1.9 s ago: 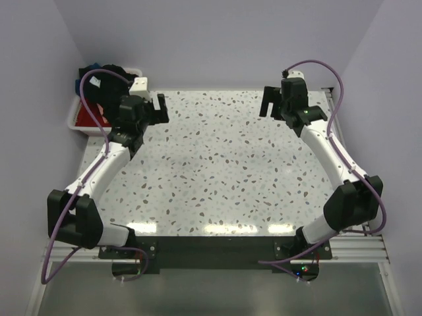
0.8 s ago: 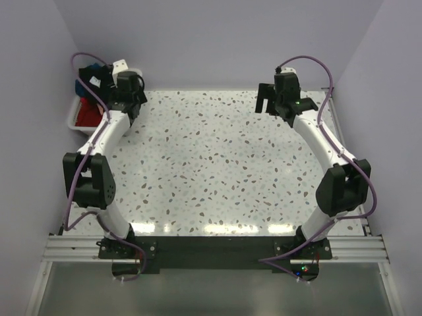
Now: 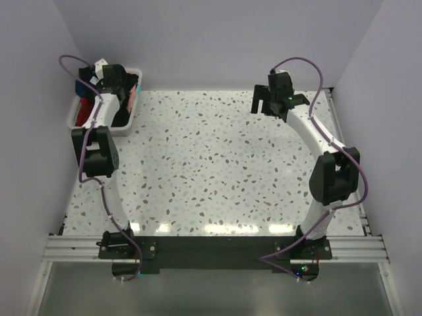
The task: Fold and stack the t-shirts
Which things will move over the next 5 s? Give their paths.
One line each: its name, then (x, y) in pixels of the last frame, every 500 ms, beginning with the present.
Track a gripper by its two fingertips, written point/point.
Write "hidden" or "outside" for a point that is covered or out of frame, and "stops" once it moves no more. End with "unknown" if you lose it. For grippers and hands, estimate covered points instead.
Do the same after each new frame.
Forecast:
black t-shirt: (111, 91) (111, 91) (119, 87) (151, 84) (207, 99) (219, 126) (215, 139) (207, 148) (199, 148) stops
robot's left gripper: (116, 98)/(123, 93) (121, 96)/(121, 96) (138, 80)/(138, 80) (170, 61)/(170, 61) (225, 61)/(225, 61) (216, 90)/(216, 90) (179, 110)/(179, 110) (163, 125)/(163, 125) (156, 121)/(156, 121) stops
robot's right gripper: (255, 110)/(277, 112) (255, 108)/(277, 111) (255, 108)/(276, 111) (268, 99)/(289, 105) (286, 95)/(309, 105) (295, 98)/(318, 109) (287, 104)/(310, 114) (264, 131)/(282, 136) (250, 141)/(266, 146) (242, 146)/(256, 147) (250, 149)/(250, 149)

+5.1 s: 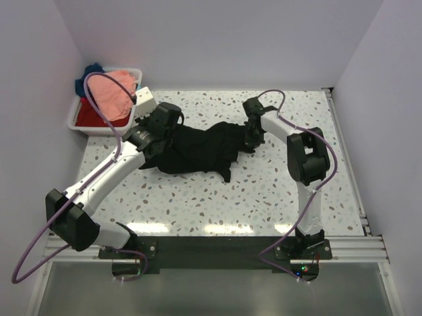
black t-shirt: (196, 149) (196, 144) (207, 126) (233, 113) (253, 104) (249, 115) (235, 148) (235, 139) (236, 140) stops
robot's left gripper: (153, 124)/(153, 124) (149, 116)/(149, 116) (142, 103)/(142, 103) (153, 90)/(153, 90) (160, 75)/(160, 75) (152, 76)/(152, 76) (180, 112)/(180, 112) (171, 103)/(189, 101) (160, 105)/(173, 101) (158, 120)/(167, 117) (158, 120)/(168, 117)
robot's right gripper: (250, 149)/(250, 149) (260, 130)/(260, 130) (286, 78)/(286, 78) (320, 54)/(320, 54) (359, 37)/(359, 37) (357, 35)/(357, 35) (290, 86)/(290, 86) (280, 71)/(291, 75) (272, 86)/(287, 90) (230, 117)/(243, 117) (221, 148)/(232, 147)

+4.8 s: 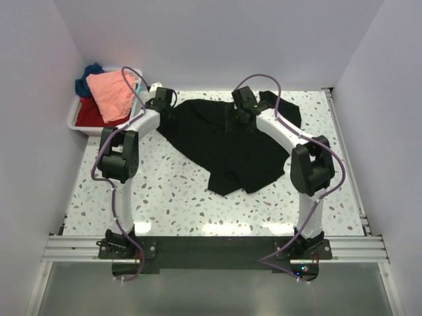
black t-shirt: (237, 140) (240, 140) (245, 143) (253, 149) stops
robot's left gripper: (158, 120)/(167, 117) (158, 120)/(168, 118) (155, 121)/(165, 118) (158, 139)/(164, 138) (163, 147)/(169, 146) (170, 153)/(177, 152) (167, 155)/(173, 153) (168, 154)/(173, 152) (168, 153)/(174, 151) (177, 155)/(180, 155) (173, 159)/(173, 159)
robot's right gripper: (227, 133)/(239, 133) (218, 158)/(229, 156) (233, 168)/(245, 166) (253, 174)/(263, 173) stops

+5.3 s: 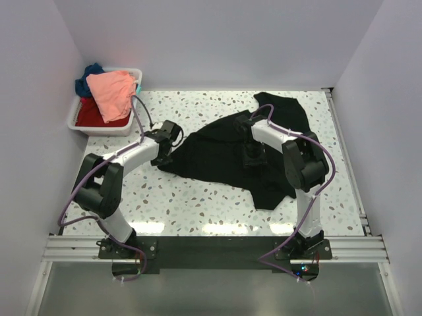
black t-shirt: (251, 150) (251, 150) (251, 150) (251, 150) (251, 150) (251, 150) (251, 150) (253, 148) (250, 145) (245, 143) (237, 136)
robot's left gripper: (158, 164)/(158, 164) (153, 164)/(166, 162) (157, 172)/(167, 169) (156, 167)/(166, 164) (155, 166)/(165, 162) (154, 165)/(163, 161) (160, 159)/(160, 159) (158, 148)/(158, 148) (147, 131)/(147, 131) (148, 123)/(148, 123) (140, 124)/(140, 124)
robot's right gripper: (252, 174)/(261, 173) (252, 174)/(260, 173) (252, 174)/(260, 173) (252, 174)/(260, 173) (252, 174)/(260, 173) (252, 174)/(260, 173) (252, 174)/(260, 173) (252, 172)/(262, 171) (253, 167)/(264, 167) (251, 183)/(267, 183) (259, 175)/(259, 175)

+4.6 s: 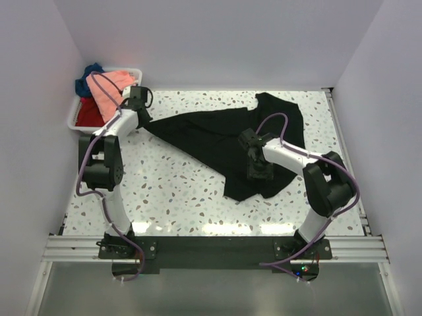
black t-shirt: (245, 142) (234, 134) (229, 130) (229, 128) (229, 126) (229, 124) stops
robot's left gripper: (143, 124)/(143, 124) (139, 124)/(139, 124) (142, 127)/(142, 127) (145, 131)/(145, 131) (146, 134)/(146, 134) stops
robot's right gripper: (256, 181)/(265, 181) (256, 158)/(256, 158) (259, 128)/(259, 128) (248, 121)/(254, 122) (253, 93)/(263, 95) (256, 140)/(266, 142) (255, 140)/(264, 141) (258, 139)/(258, 139) (255, 128)/(256, 128) (255, 129)/(255, 129) (250, 122)/(250, 122)

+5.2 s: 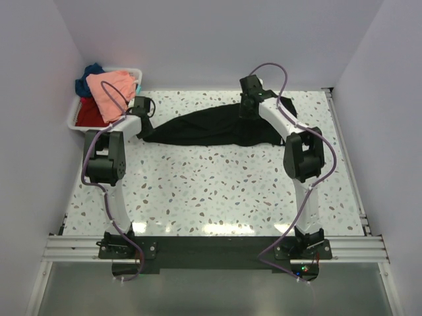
black t-shirt: (229, 122) (229, 122) (229, 122) (229, 123) (229, 123) (226, 127) (226, 130) (220, 141) stops
robot's left gripper: (146, 135)/(146, 135) (146, 135)/(146, 135) (146, 135)/(146, 135) (146, 135)/(146, 135) (146, 135)/(146, 135) (137, 137)/(137, 137) (120, 134)/(120, 134) (133, 139)/(133, 139) (138, 142)/(138, 142) (142, 141)/(142, 141) (143, 142)/(143, 142)
robot's right gripper: (245, 117)/(245, 117) (236, 113)/(236, 113) (228, 112)/(229, 112) (218, 114)/(218, 114) (221, 138)/(221, 138) (252, 129)/(252, 129) (284, 121)/(284, 121) (250, 118)/(250, 118) (228, 119)/(230, 119) (233, 118)/(241, 118) (252, 124)/(254, 124)

